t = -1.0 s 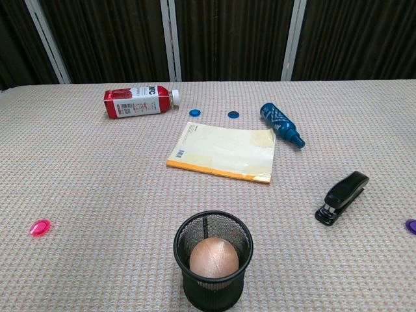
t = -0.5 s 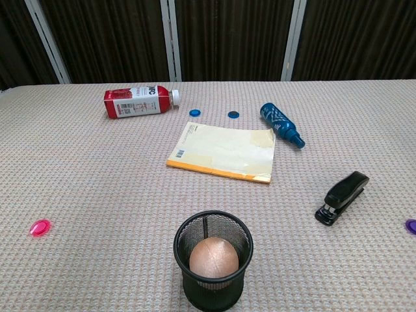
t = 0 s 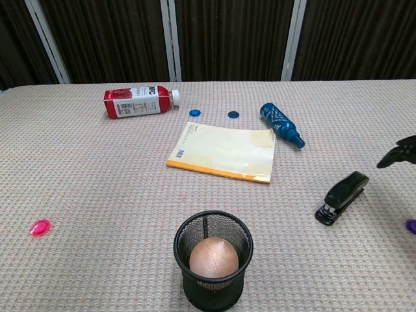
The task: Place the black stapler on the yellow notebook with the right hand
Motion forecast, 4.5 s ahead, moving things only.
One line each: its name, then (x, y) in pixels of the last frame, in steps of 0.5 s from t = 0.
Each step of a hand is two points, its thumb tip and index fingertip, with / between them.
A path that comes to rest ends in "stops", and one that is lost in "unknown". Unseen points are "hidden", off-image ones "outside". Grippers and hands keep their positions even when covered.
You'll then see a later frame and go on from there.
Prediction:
black stapler: (342, 198) (342, 198) (343, 201) (339, 195) (303, 170) (263, 148) (241, 137) (232, 144) (231, 151) (231, 153)
five-fingered robot hand: (415, 220)/(377, 167) (379, 222)/(337, 174) (364, 220)/(337, 193) (347, 203)/(341, 185) (310, 179)/(306, 159) (269, 156)/(265, 136) (246, 144)/(242, 125) (240, 150)/(233, 127) (252, 144)/(227, 94) outside

